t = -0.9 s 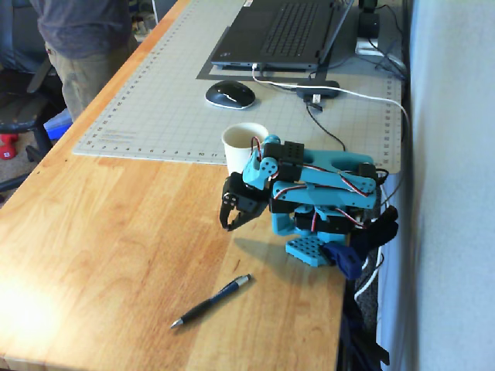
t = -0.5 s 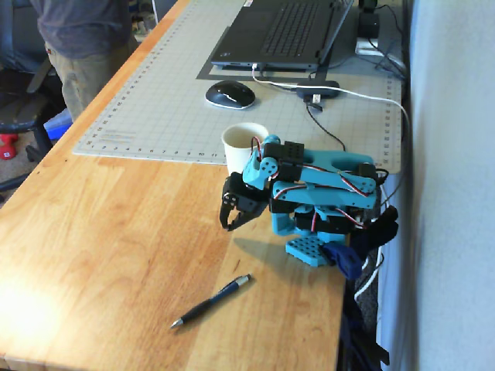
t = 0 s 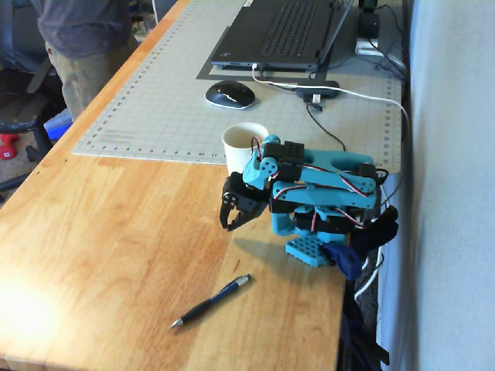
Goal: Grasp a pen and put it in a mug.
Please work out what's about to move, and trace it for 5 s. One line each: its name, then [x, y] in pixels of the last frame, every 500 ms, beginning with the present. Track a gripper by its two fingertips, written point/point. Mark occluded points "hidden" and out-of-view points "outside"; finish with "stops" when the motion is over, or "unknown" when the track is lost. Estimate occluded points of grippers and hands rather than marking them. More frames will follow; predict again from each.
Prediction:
dark blue pen: [212, 301] [212, 301] [212, 301] [212, 301] [212, 301] [212, 301] [183, 300] [154, 299] [175, 214] [196, 128] [214, 64]
gripper: [226, 231]/[226, 231] [216, 214]/[216, 214] [196, 226]/[195, 225] [194, 270]/[186, 255] [210, 302]/[201, 287] [213, 315]/[202, 300] [212, 315]/[209, 311] [149, 303]/[148, 299] [89, 157]/[91, 154] [168, 44]/[172, 40] [206, 60]/[211, 57]

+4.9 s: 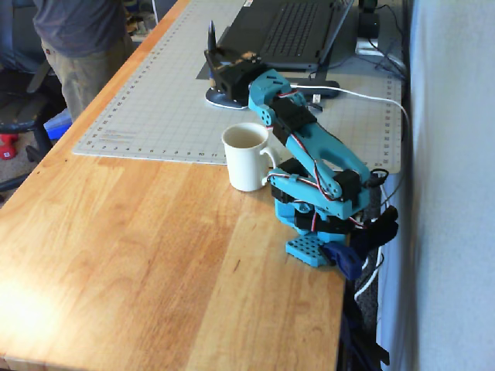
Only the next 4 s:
dark blue pen: [213, 60] [221, 84] [229, 108] [235, 134] [236, 147] stops
gripper: [204, 51]/[209, 48] [210, 88]/[214, 84] [223, 107]/[227, 104] [219, 120]/[224, 115] [213, 119]/[214, 117] [190, 159]/[190, 159] [206, 202]/[206, 202] [223, 224]/[222, 223] [226, 227]/[225, 227]

